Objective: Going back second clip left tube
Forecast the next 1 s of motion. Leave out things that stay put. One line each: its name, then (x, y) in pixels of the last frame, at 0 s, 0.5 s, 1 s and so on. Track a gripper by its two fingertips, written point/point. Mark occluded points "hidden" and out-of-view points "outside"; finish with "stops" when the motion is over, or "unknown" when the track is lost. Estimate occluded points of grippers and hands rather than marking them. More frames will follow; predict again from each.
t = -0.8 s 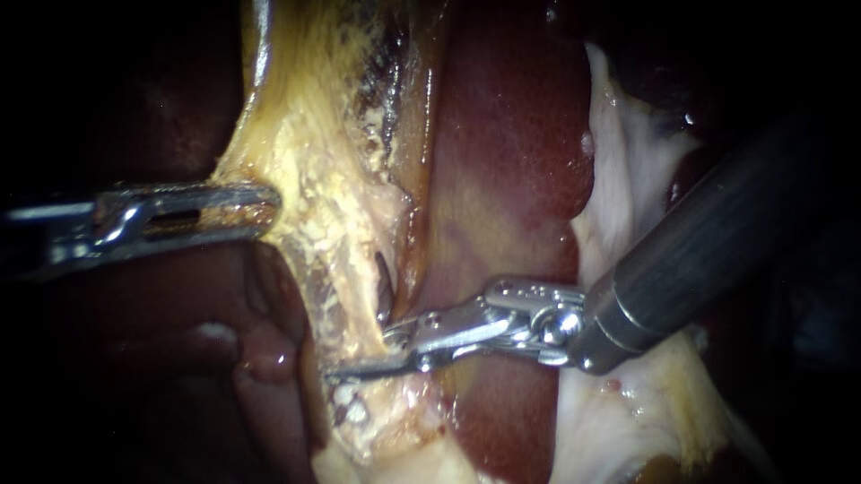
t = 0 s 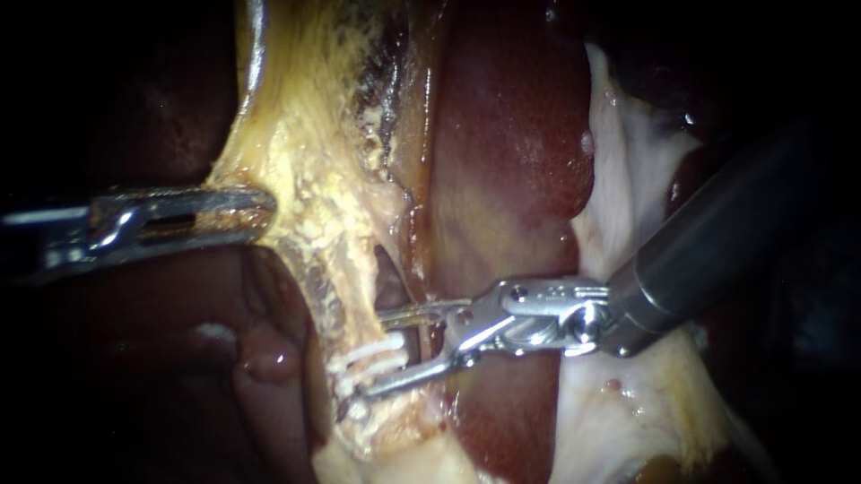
left grasper forceps: (274, 203)/(270, 226) (274, 205)/(270, 228) (298, 210)/(294, 233)
right clip applier: (361, 323)/(361, 394) (444, 268)/(452, 353) (502, 226)/(512, 319)

